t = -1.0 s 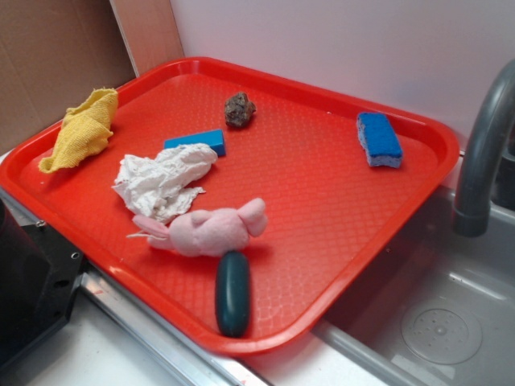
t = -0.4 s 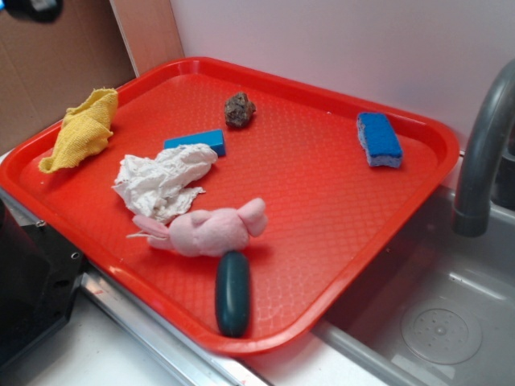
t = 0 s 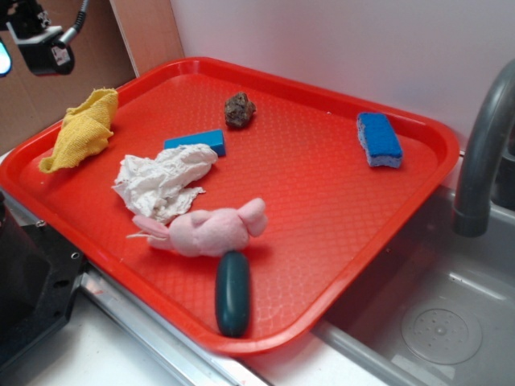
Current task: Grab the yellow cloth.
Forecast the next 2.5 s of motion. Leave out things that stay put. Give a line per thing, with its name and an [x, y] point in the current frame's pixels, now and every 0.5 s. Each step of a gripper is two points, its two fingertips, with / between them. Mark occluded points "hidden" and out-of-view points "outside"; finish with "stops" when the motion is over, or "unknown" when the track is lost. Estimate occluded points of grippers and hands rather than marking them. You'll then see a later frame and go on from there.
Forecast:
yellow cloth: [82, 131] [82, 131] [82, 131] [104, 126] [102, 100] [61, 53]
robot's right gripper: [12, 75]/[62, 74] [15, 75]/[64, 74] [45, 131]/[87, 134] [101, 131]/[139, 134] [116, 124]/[137, 126] [53, 39]/[70, 38]

